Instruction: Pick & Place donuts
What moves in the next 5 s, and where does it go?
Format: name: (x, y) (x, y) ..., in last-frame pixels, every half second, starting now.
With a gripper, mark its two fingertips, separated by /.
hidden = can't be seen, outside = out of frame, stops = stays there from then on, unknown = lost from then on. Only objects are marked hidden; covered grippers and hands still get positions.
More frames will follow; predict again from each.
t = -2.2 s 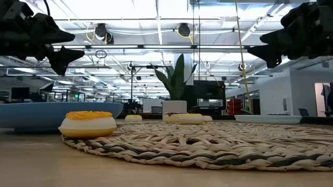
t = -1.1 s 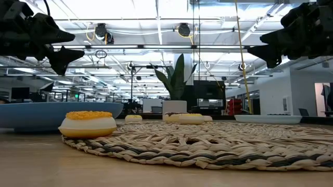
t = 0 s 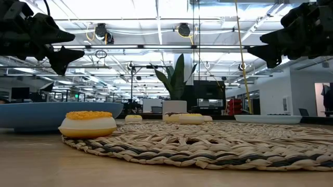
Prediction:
robot's right gripper: (260, 53)/(251, 62) (260, 52)/(251, 62) (260, 53)/(251, 62) (260, 53)/(251, 62) (260, 52)/(251, 62) (260, 53)/(251, 62) (260, 53)/(251, 62) (260, 53)/(251, 62) (258, 37)/(250, 52) (258, 33)/(250, 48) outside/(253, 6)

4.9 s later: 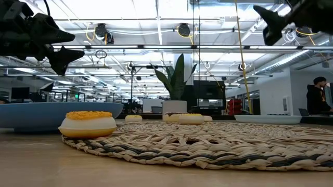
robot's right gripper: outside/(255, 16) outside/(264, 24) outside outside outside outside outside outside outside outside outside

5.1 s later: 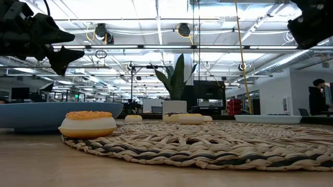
pale frosted donut: hidden hidden hidden hidden hidden hidden (224, 57) (240, 62) (265, 87) (279, 108) (289, 116)
robot's right gripper: outside outside outside outside (285, 77)/(287, 78) (248, 64)/(251, 63) (214, 77)/(218, 74) (242, 69)/(247, 68) (265, 101)/(271, 98) (282, 124)/(289, 121) (288, 128)/(295, 125)

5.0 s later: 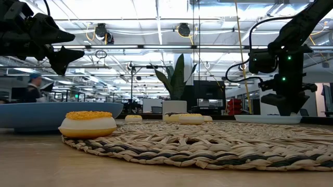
robot's right gripper: (288, 128)/(295, 125) (286, 129)/(297, 124) (282, 124)/(293, 120) (252, 109)/(263, 112) (237, 99)/(245, 105) (222, 72)/(223, 84) (227, 69)/(225, 81) (232, 39)/(224, 52) (206, 48)/(203, 57) (189, 95)/(190, 94) (191, 118)/(191, 116)

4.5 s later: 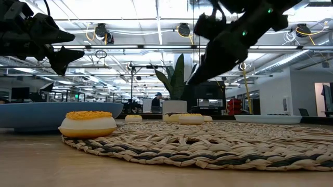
yellow-topped donut: (191, 119) (191, 119) (191, 119) (191, 119) (191, 119) (191, 118) (193, 90) (207, 68) (213, 62) (219, 64) (227, 71)
robot's right gripper: (189, 95)/(190, 94) (191, 118)/(191, 116) (189, 128)/(189, 124) (187, 132)/(188, 127) (189, 132)/(189, 129) (189, 132)/(189, 129) (189, 99)/(189, 99) (206, 76)/(205, 79) (213, 70)/(212, 74) (218, 67)/(215, 73) (227, 81)/(226, 86)

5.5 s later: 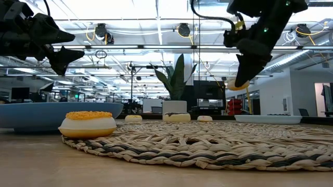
yellow-topped donut: (238, 84) (248, 90) (259, 87) (272, 89) (273, 103) (280, 114) hidden hidden hidden hidden hidden
robot's right gripper: (237, 96)/(240, 95) (248, 101)/(252, 99) (257, 93)/(262, 91) (269, 100)/(278, 99) (267, 113)/(276, 114) (275, 123)/(284, 123) (277, 128)/(286, 128) (272, 128)/(283, 127) (265, 124)/(277, 124) (250, 113)/(261, 116) (230, 82)/(233, 93)

